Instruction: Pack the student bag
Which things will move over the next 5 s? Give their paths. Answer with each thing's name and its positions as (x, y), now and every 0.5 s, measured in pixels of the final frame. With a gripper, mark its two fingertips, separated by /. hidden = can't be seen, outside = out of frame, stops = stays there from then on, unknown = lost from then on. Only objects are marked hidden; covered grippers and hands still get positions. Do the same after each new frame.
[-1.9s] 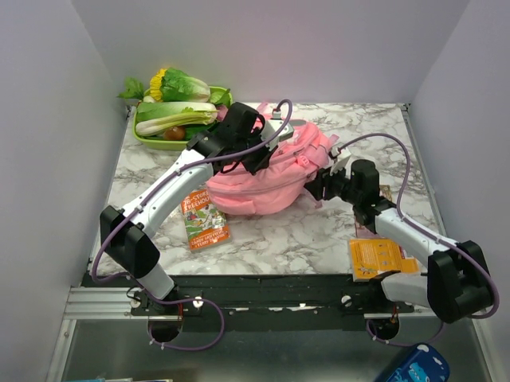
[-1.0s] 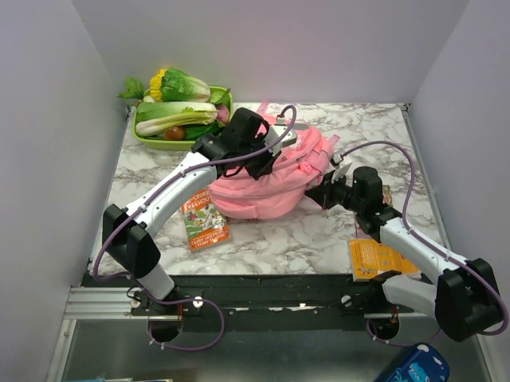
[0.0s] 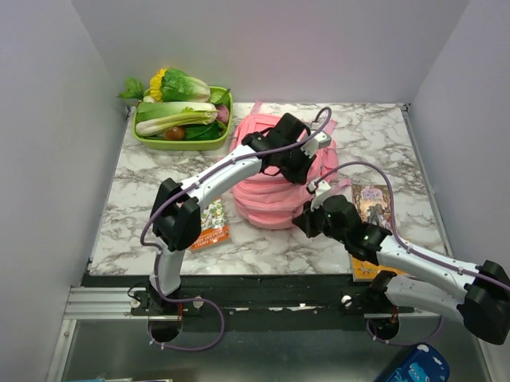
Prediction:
robot's left gripper: (304, 181)/(305, 181) (311, 184)/(311, 184) (313, 180)/(313, 180) (291, 181)/(294, 185) (271, 190)/(272, 200) (272, 185)/(273, 194) (275, 188)/(275, 188) stops
robot's right gripper: (295, 220)/(295, 220) (290, 223)/(290, 223) (301, 217)/(301, 217) (301, 234)/(301, 234) (302, 235)/(302, 235) (302, 234)/(302, 234) (304, 230)/(305, 230) (301, 229)/(303, 229) (305, 235)/(305, 235) (303, 226)/(313, 225) (304, 228)/(313, 226)

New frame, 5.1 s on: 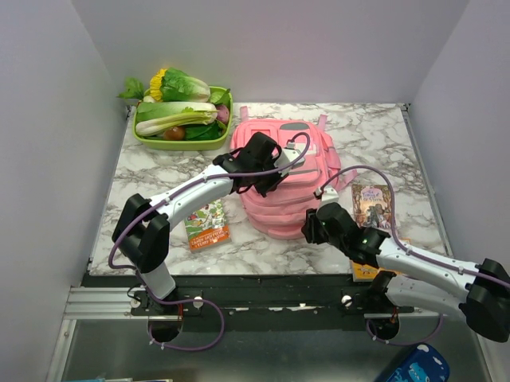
robot's left gripper: (275, 188)/(275, 188) (273, 187)/(273, 187) (274, 187)/(274, 187) (282, 185)/(282, 185) (293, 176)/(293, 176) (288, 178)/(288, 178) (286, 179)/(286, 179) (284, 180)/(284, 180) (287, 177)/(287, 177) (291, 175)/(291, 175) (291, 170)/(291, 170)
robot's right gripper: (303, 228)/(311, 226) (305, 227)/(306, 227) (295, 230)/(296, 230) (283, 231)/(284, 231) (283, 230)/(286, 229) (303, 220)/(310, 219) (301, 222)/(314, 219) (299, 217)/(303, 216) (298, 215)/(298, 215) (285, 218)/(285, 218) (287, 218)/(287, 218)

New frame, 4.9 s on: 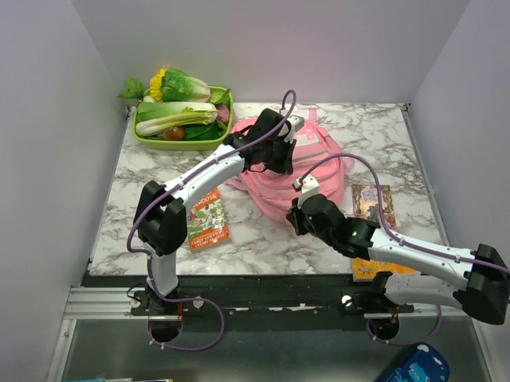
orange Treehouse book: (205, 218) (205, 218) (205, 218) (205, 218) (205, 218) (204, 218) (201, 219) (196, 220) (215, 218) (236, 230) (236, 230)
robot's left gripper: (291, 169)/(291, 169) (292, 171)/(292, 171) (295, 167)/(295, 167) (288, 156)/(288, 156) (289, 145)/(289, 145) (283, 154)/(289, 154) (226, 139)/(234, 141) (174, 201)/(180, 205) (166, 164)/(173, 169) (196, 165)/(202, 171) (210, 190)/(215, 198)
robot's right gripper: (288, 216)/(288, 216) (266, 219)/(266, 219) (253, 211)/(254, 211) (240, 202)/(243, 199) (235, 208)/(252, 197) (220, 229)/(233, 216) (212, 234)/(225, 223) (218, 223)/(218, 223) (227, 205)/(227, 205) (273, 155)/(273, 155) (256, 227)/(267, 222)

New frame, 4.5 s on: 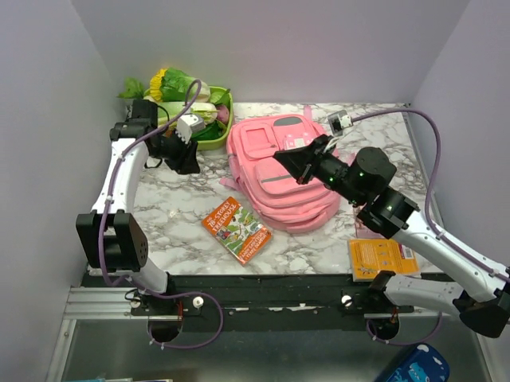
orange Treehouse book: (236, 230) (236, 230) (236, 230) (236, 230) (236, 229) (236, 226) (235, 217) (233, 209) (237, 209) (286, 189) (348, 176)
robot's left gripper: (195, 164)/(201, 170) (210, 190)/(215, 197) (219, 197)/(226, 205) (224, 200)/(231, 209) (228, 205)/(228, 205) (229, 199)/(229, 199) (231, 195)/(231, 195) (245, 187)/(245, 187) (246, 183)/(247, 184) (223, 129)/(238, 152) (269, 185)/(270, 211)
robot's right gripper: (273, 155)/(273, 155) (256, 227)/(267, 222) (250, 224)/(259, 219) (248, 229)/(257, 225) (245, 228)/(254, 224) (245, 224)/(258, 217) (241, 213)/(256, 202) (233, 210)/(245, 198) (235, 214)/(236, 212) (273, 188)/(275, 186) (349, 183)/(353, 184)

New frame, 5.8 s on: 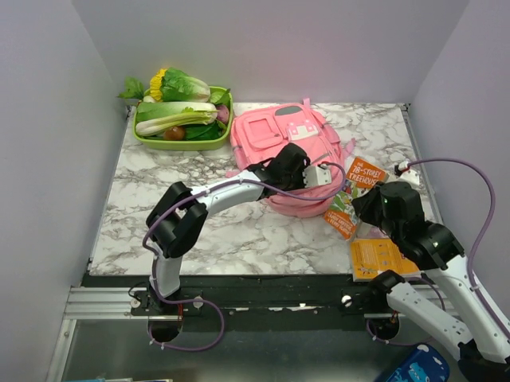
pink backpack: (288, 158) (288, 157) (286, 163) (285, 170) (282, 176) (281, 178) stops
orange Treehouse book: (355, 197) (341, 204) (325, 197) (310, 188) (292, 174) hidden hidden hidden hidden hidden hidden
pink and brown storybook: (375, 211) (375, 211) (375, 211) (375, 211) (375, 211) (375, 211) (375, 211) (373, 210) (358, 205) (348, 202) (347, 202)
robot's left gripper: (293, 175)/(294, 180) (282, 155)/(282, 155) (281, 152)/(281, 152) (279, 164)/(279, 164) (279, 165)/(279, 165) (275, 163)/(275, 163) (274, 171)/(274, 171) stops
robot's right gripper: (357, 201)/(360, 202) (342, 206)/(346, 208) (320, 211)/(322, 213) (319, 186)/(320, 189) (299, 166)/(310, 180) (327, 176)/(346, 189) (384, 194)/(401, 214) (385, 201)/(401, 220) (375, 204)/(381, 212) (364, 201)/(367, 205) (364, 198)/(372, 207)

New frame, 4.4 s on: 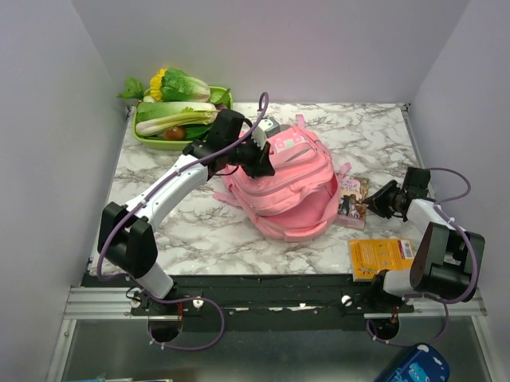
pink and brown storybook: (348, 202) (347, 202) (335, 197) (334, 196) (332, 196) (328, 196) (326, 196) stops
robot's left gripper: (274, 171)/(274, 171) (274, 171)/(274, 171) (274, 171)/(274, 171) (274, 171)/(274, 171) (273, 172)/(273, 172) (273, 172)/(273, 172) (270, 170)/(270, 170) (268, 172)/(268, 172) (260, 166)/(260, 166) (257, 166)/(257, 166) (255, 165)/(255, 165)
robot's right gripper: (364, 202)/(368, 206) (364, 197)/(372, 207) (347, 195)/(353, 200) (344, 185)/(352, 193) (349, 181)/(359, 188) (347, 187)/(350, 188) (350, 188)/(350, 188) (347, 199)/(350, 201) (328, 209)/(339, 216) (332, 212)/(332, 212) (340, 201)/(340, 201)

